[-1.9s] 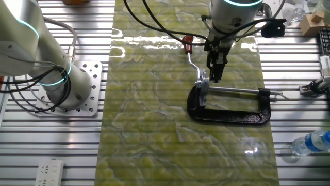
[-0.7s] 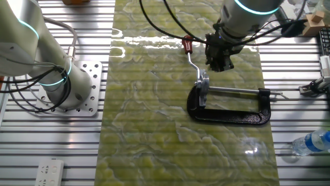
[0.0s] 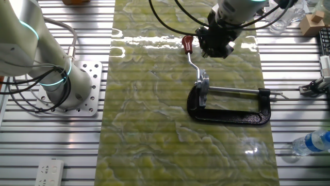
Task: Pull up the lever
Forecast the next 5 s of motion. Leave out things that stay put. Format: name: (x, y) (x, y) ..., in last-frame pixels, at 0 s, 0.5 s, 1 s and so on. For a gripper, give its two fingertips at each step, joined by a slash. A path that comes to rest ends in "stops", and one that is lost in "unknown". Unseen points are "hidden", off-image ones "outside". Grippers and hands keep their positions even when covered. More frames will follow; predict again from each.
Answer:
gripper: (205, 56)/(205, 56) (204, 55)/(204, 55) (204, 55)/(204, 55) (204, 55)/(204, 55) (197, 50)/(197, 50) (191, 50)/(196, 51) (189, 54)/(194, 54) (185, 56)/(193, 57) (186, 58)/(191, 58) stops

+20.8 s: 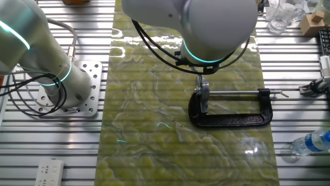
red-handled metal lever: (199, 76) (199, 78) (199, 80) (200, 82) (199, 85) (199, 87) hidden hidden hidden hidden hidden
gripper: (192, 62)/(194, 61) (192, 62)/(195, 62) (192, 63)/(195, 63) (192, 65)/(195, 64) (192, 66)/(195, 66) (191, 68)/(194, 67) (191, 69)/(194, 69) stops

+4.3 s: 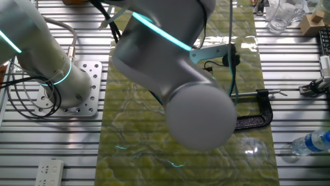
gripper: (191, 72)/(194, 72) (191, 72)/(194, 71) (192, 70)/(195, 70) (193, 68)/(196, 68) (195, 64)/(197, 64) stops

